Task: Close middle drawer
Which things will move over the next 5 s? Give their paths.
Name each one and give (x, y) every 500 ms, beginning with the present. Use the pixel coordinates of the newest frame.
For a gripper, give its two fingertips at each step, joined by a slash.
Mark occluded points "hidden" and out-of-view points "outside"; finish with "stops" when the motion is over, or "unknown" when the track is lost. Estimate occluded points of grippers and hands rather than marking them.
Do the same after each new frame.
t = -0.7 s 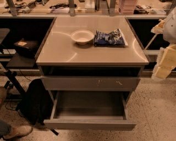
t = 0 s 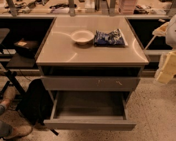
robot gripper: (153, 33)/(156, 83) (149, 45)/(150, 108) (133, 66)/(133, 124) (117, 90)/(116, 135) (115, 99)/(114, 139) (132, 97)/(128, 137) (142, 99)/(136, 138) (149, 105)/(141, 139) (156, 110)/(147, 140) (148, 115)/(139, 140) (133, 125)/(125, 140)

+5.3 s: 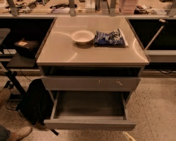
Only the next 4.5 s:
gray wooden drawer: (90, 110) (90, 110) (90, 110) (90, 110) (91, 108) (91, 106) (91, 101) (91, 97) (91, 95) (91, 94)
robot gripper: (123, 132)/(115, 140) (117, 126)/(109, 140) (115, 122)/(108, 140) (115, 133)/(107, 140) (112, 132)/(104, 140) (111, 126)/(102, 140) (111, 120)/(102, 138) (111, 114)/(102, 136) (109, 112)/(100, 134) (111, 110)/(100, 130)

